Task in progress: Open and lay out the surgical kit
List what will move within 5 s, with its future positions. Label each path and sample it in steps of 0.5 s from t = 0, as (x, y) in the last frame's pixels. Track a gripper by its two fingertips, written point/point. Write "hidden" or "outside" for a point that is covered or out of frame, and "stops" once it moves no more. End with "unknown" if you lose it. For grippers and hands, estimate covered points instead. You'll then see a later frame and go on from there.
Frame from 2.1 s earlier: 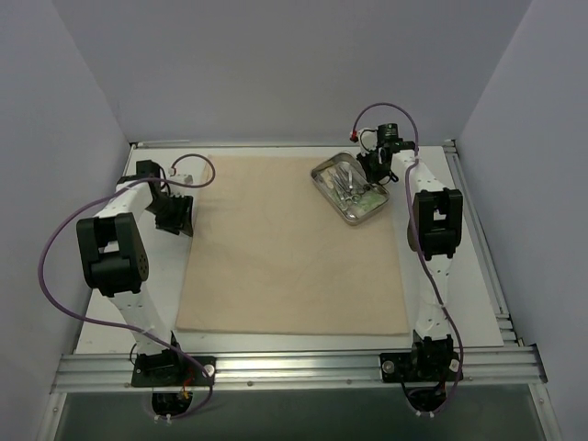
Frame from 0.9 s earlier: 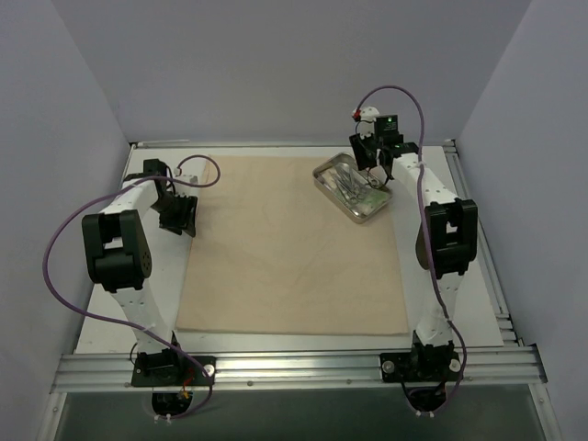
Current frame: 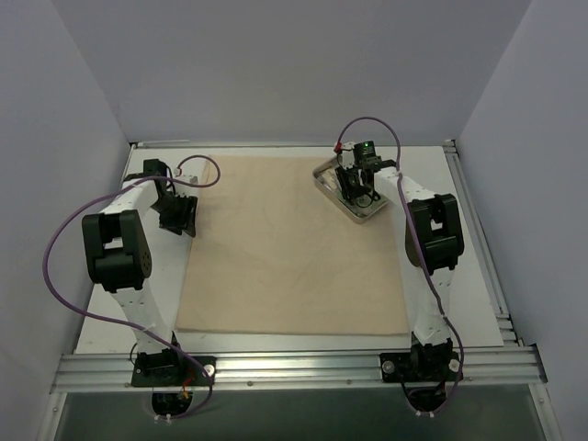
curved-tip steel tweezers: (343, 185) (343, 185) (343, 185) (344, 182) (349, 173) (300, 157) (251, 189) (244, 194) (243, 193) (241, 189) (241, 187)
robot's left gripper: (183, 234)/(195, 235) (182, 234)/(195, 235) (182, 234)/(194, 235) (182, 234)/(194, 235) (182, 233)/(194, 235) (199, 211)/(207, 215) (224, 183)/(229, 198) (239, 173)/(242, 184) (245, 174)/(247, 181) stops
robot's right gripper: (344, 197)/(351, 194) (343, 200)/(349, 198) (346, 198)/(349, 197) (348, 195)/(351, 194) (348, 173)/(351, 172) (288, 162)/(291, 161) (247, 196)/(249, 194) (241, 199)/(243, 197) (239, 199)/(240, 196) (237, 192)/(238, 190) (238, 192)/(246, 185)

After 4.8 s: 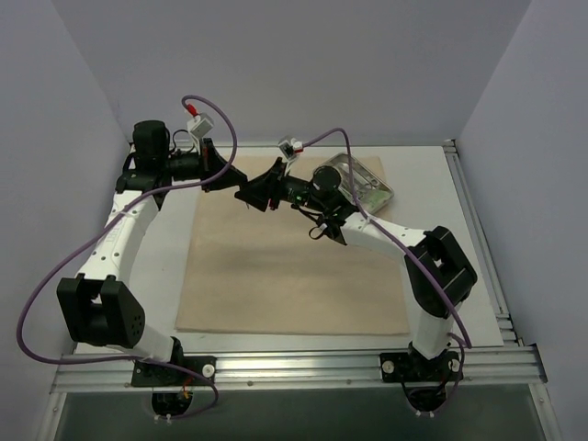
curved-tip steel tweezers: (241, 187) hidden hidden hidden hidden hidden hidden hidden hidden (271, 266) (270, 267)
robot's left gripper: (247, 178)/(247, 178) (238, 180)/(238, 180) (238, 183)/(238, 183) (237, 183)/(239, 183) (197, 187)/(220, 190) (186, 189)/(209, 193) (187, 189)/(210, 193) (188, 189)/(210, 193) (188, 202)/(208, 205) (194, 244)/(211, 250) (191, 258)/(206, 268)
robot's right gripper: (236, 193)/(240, 187) (231, 208)/(243, 201) (235, 199)/(243, 194) (236, 203)/(239, 201) (261, 251)/(264, 251) (267, 274)/(270, 275) (267, 276)/(272, 276) (265, 275)/(274, 275) (262, 265)/(275, 264) (297, 210)/(299, 210) (300, 206)/(302, 207)

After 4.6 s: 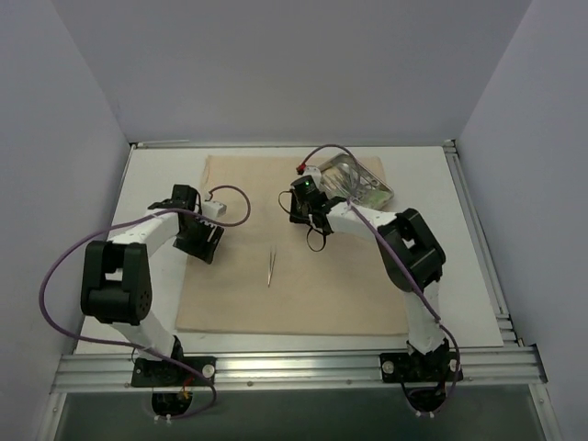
robot's left gripper: (194, 253)/(211, 261) (191, 258)/(206, 268) (193, 250)/(209, 261) (209, 241)/(225, 250) (207, 240)/(224, 248) (222, 228)/(237, 237) (234, 227)/(249, 234) (235, 227)/(251, 232) (239, 211)/(257, 216) (193, 200)/(214, 203) (193, 206)/(214, 209)
robot's right gripper: (292, 214)/(295, 214) (300, 203)/(302, 203) (298, 202)/(300, 202) (296, 241)/(298, 241) (314, 247)/(316, 247) (289, 247)/(291, 246) (294, 271)/(296, 271) (302, 275)/(304, 275) (340, 192)/(347, 193) (363, 170)/(370, 169) (348, 169)/(356, 169)

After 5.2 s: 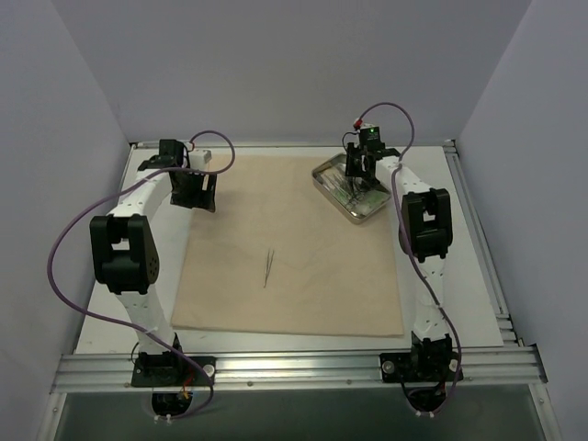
long straight steel tweezers: (351, 180) (351, 180) (334, 170) (317, 159) (298, 151) (276, 154) (271, 157) (273, 152) (271, 152) (267, 155) (262, 155)
robot's left gripper: (193, 206)/(214, 209) (193, 206)/(214, 210) (193, 206)/(214, 210) (197, 209)/(217, 213) (213, 176)/(227, 185) (258, 174)/(264, 192) (271, 172)/(273, 185) (279, 180)/(279, 184) (279, 184)/(279, 184) (271, 181)/(271, 182) (264, 181)/(264, 181)
robot's right gripper: (347, 173)/(354, 173) (348, 177)/(352, 177) (350, 171)/(353, 171) (353, 154)/(357, 152) (294, 153)/(298, 151) (273, 153)/(276, 150) (270, 156)/(273, 153) (270, 155)/(273, 152) (268, 155)/(271, 152) (260, 157)/(278, 150) (253, 161)/(264, 160)

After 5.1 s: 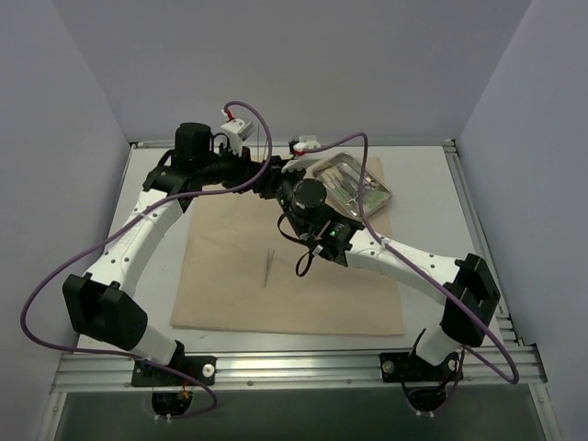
long straight steel tweezers: (261, 154) (257, 153) (266, 156) (272, 159) (287, 215) (288, 255) (284, 261) stops
robot's left gripper: (263, 180)/(263, 181) (260, 179)/(261, 179) (267, 184)/(267, 184) (267, 185)/(267, 185) (241, 194)/(259, 209) (207, 208)/(227, 216) (210, 205)/(229, 214) (212, 208)/(231, 216) (214, 209)/(232, 217) (211, 210)/(229, 217) (200, 204)/(220, 209)
robot's right gripper: (253, 161)/(263, 160) (254, 160)/(262, 160) (269, 153)/(279, 154) (268, 155)/(271, 156) (291, 202)/(294, 203) (287, 254)/(289, 255) (283, 260)/(287, 260) (283, 261)/(287, 262) (283, 256)/(291, 258) (305, 195)/(316, 197) (347, 169)/(354, 168)

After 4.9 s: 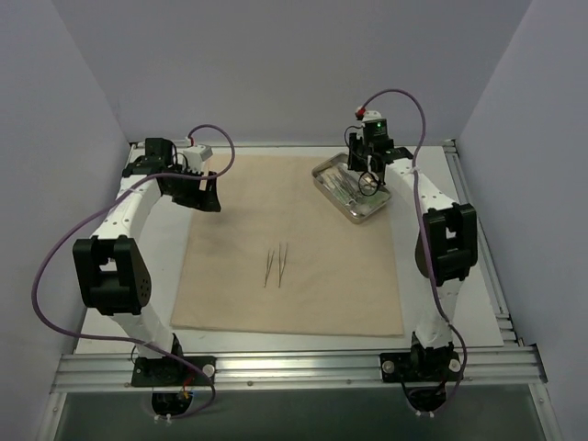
short steel tweezers: (346, 183) (346, 183) (346, 183) (346, 183) (346, 183) (346, 183) (346, 181) (349, 167) (323, 188) (300, 201) (288, 203)
robot's left gripper: (201, 203)/(220, 209) (199, 214)/(219, 217) (198, 214)/(217, 218) (198, 214)/(217, 218) (198, 214)/(217, 218) (195, 214)/(215, 218) (192, 214)/(212, 218) (192, 216)/(212, 220) (201, 208)/(218, 213) (212, 214)/(225, 221) (256, 213)/(262, 228)
robot's right gripper: (349, 164)/(356, 163) (347, 183)/(352, 182) (344, 184)/(349, 183) (347, 164)/(353, 163) (338, 182)/(345, 181) (340, 185)/(343, 185) (342, 183)/(344, 182) (344, 160)/(346, 159) (333, 146)/(336, 146) (298, 220)/(300, 219) (281, 194)/(282, 193)

